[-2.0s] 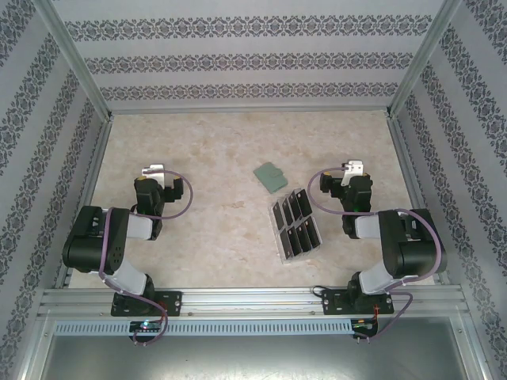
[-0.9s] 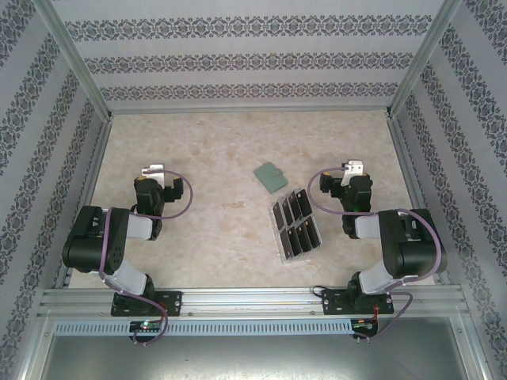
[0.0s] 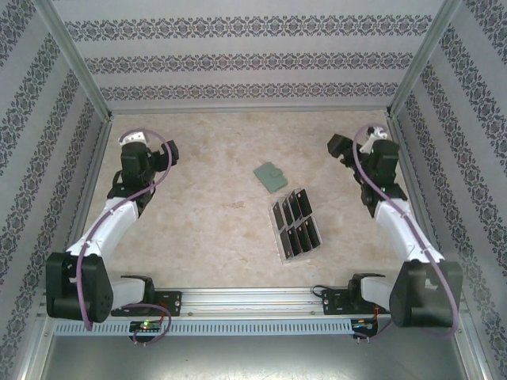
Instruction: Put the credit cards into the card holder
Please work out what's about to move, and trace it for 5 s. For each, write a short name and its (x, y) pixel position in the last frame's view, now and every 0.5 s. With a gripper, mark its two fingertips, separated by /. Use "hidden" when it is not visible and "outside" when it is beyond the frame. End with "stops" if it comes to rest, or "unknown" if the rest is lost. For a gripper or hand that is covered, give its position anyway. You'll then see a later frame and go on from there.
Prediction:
robot's left gripper: (142, 153)/(169, 144) (201, 168)/(226, 161) (222, 173)/(247, 167) (226, 178)/(251, 171) (240, 183)/(263, 175) (248, 184)/(265, 175) (249, 180)/(263, 172) (249, 181)/(263, 171) (252, 180)/(262, 173) (259, 173)/(260, 172) (257, 164)/(257, 164)
robot's right gripper: (334, 138)/(352, 147) (296, 140)/(307, 147) (277, 154)/(284, 158) (271, 165)/(276, 168) (268, 166)/(274, 169) (276, 172)/(279, 174) (274, 173)/(278, 175) (273, 174)/(277, 176) (273, 174)/(277, 176) (273, 174)/(277, 176) (285, 137)/(293, 140)

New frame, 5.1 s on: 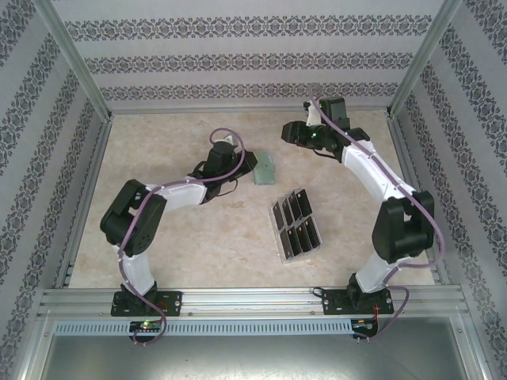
green card holder wallet: (264, 168) (247, 170) (233, 185) (231, 186) (228, 188) (227, 191) (227, 191) (225, 192) (224, 193) (224, 199) (230, 219)
robot's left gripper: (255, 158)/(255, 158) (238, 158)/(238, 158) (223, 174)/(224, 174) (221, 173)/(222, 173) (219, 176)/(220, 176) (217, 180)/(217, 180) (216, 181)/(216, 180) (216, 181)/(216, 180) (216, 182)/(216, 182) (214, 188)/(215, 188) (204, 212)/(218, 206)
robot's right gripper: (282, 134)/(292, 137) (255, 177)/(270, 175) (238, 185)/(253, 182) (231, 186)/(242, 184) (242, 184)/(243, 184) (240, 187)/(250, 186) (223, 188)/(234, 186) (227, 189)/(233, 188) (232, 191)/(233, 191) (244, 195)/(244, 195) (240, 212)/(241, 212)

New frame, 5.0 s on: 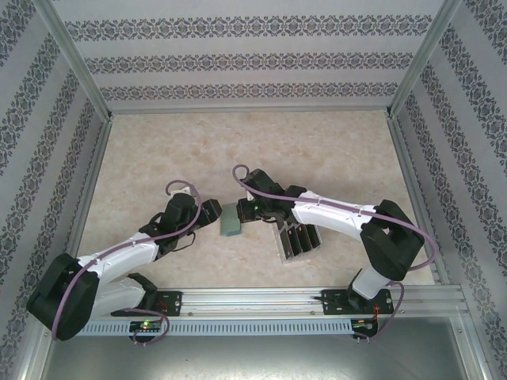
robot's left gripper: (204, 212)/(218, 206) (202, 212)/(219, 206) (193, 218)/(211, 212) (187, 228)/(205, 223) (187, 228)/(204, 223) (186, 229)/(204, 224) (187, 230)/(203, 225) (186, 230)/(203, 225) (173, 229)/(189, 220) (165, 232)/(180, 222) (166, 232)/(182, 222)
robot's right gripper: (240, 212)/(240, 212) (235, 208)/(236, 208) (241, 212)/(241, 212) (247, 211)/(251, 211) (236, 210)/(246, 210) (229, 221)/(241, 221) (225, 223)/(237, 222) (217, 223)/(228, 224) (207, 218)/(217, 220) (185, 216)/(195, 217) (178, 190)/(188, 191)

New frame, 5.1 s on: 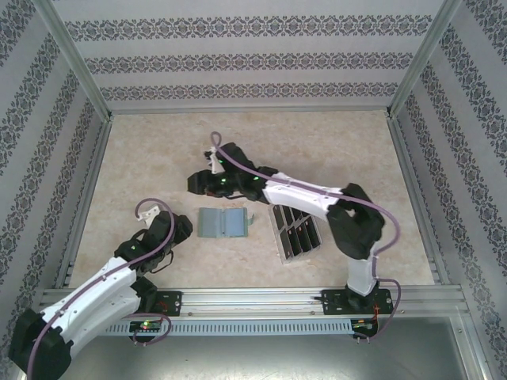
clear acrylic rack of black cards: (295, 225) (295, 225) (295, 225) (295, 225) (295, 225) (295, 225) (295, 225) (295, 225) (295, 223) (295, 217) (296, 199)
black credit card: (286, 244) (286, 244) (286, 244) (286, 244) (286, 244) (286, 244) (286, 243) (286, 243) (286, 242) (285, 236) (285, 217)
robot's left gripper: (169, 232)/(185, 222) (189, 222)/(207, 216) (190, 224)/(209, 218) (192, 223)/(211, 217) (197, 216)/(215, 210) stops
robot's right gripper: (187, 187)/(197, 189) (232, 216)/(243, 217) (242, 216)/(253, 217) (239, 197)/(263, 196) (263, 188)/(281, 191) (276, 212)/(291, 211) (307, 196)/(323, 197) (303, 201)/(313, 200) (303, 199)/(307, 199) (305, 195)/(306, 195) (307, 177)/(308, 177)

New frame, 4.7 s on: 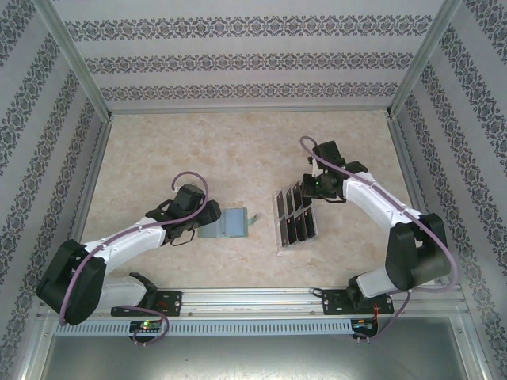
clear acrylic rack of black cards: (295, 214) (296, 188) (298, 176) stops
black credit card: (284, 233) (286, 207) (288, 193) (288, 193) (288, 193) (288, 193) (287, 193) (282, 183) (263, 186) (245, 197) (238, 205)
robot's left gripper: (197, 215)/(215, 210) (198, 216)/(216, 210) (197, 216)/(215, 211) (198, 215)/(216, 209) (198, 215)/(216, 209) (199, 215)/(217, 209) (199, 214)/(217, 208) (200, 215)/(217, 209) (196, 211)/(216, 206) (186, 218)/(207, 216) (182, 224)/(203, 223)
robot's right gripper: (306, 191)/(307, 191) (308, 167)/(308, 167) (304, 153)/(313, 155) (293, 151)/(303, 151) (281, 191)/(291, 190) (284, 191)/(293, 190) (286, 192)/(290, 191) (285, 191)/(285, 191) (273, 171)/(274, 171) (249, 207)/(249, 207) (238, 213)/(239, 213)

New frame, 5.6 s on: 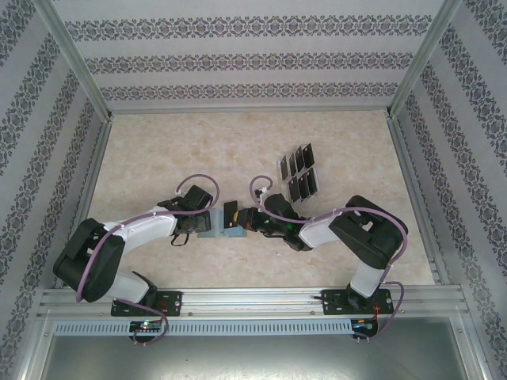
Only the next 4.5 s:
black credit card: (231, 215) (228, 218) (225, 220) stops
robot's right gripper: (235, 217)/(235, 217) (232, 221)/(232, 222) (230, 222)/(230, 222) (227, 222)/(227, 222) (229, 224)/(229, 224) (231, 224)/(231, 224) (228, 224)/(229, 224) (225, 223)/(225, 224) (221, 220)/(226, 224) (220, 218)/(229, 224)

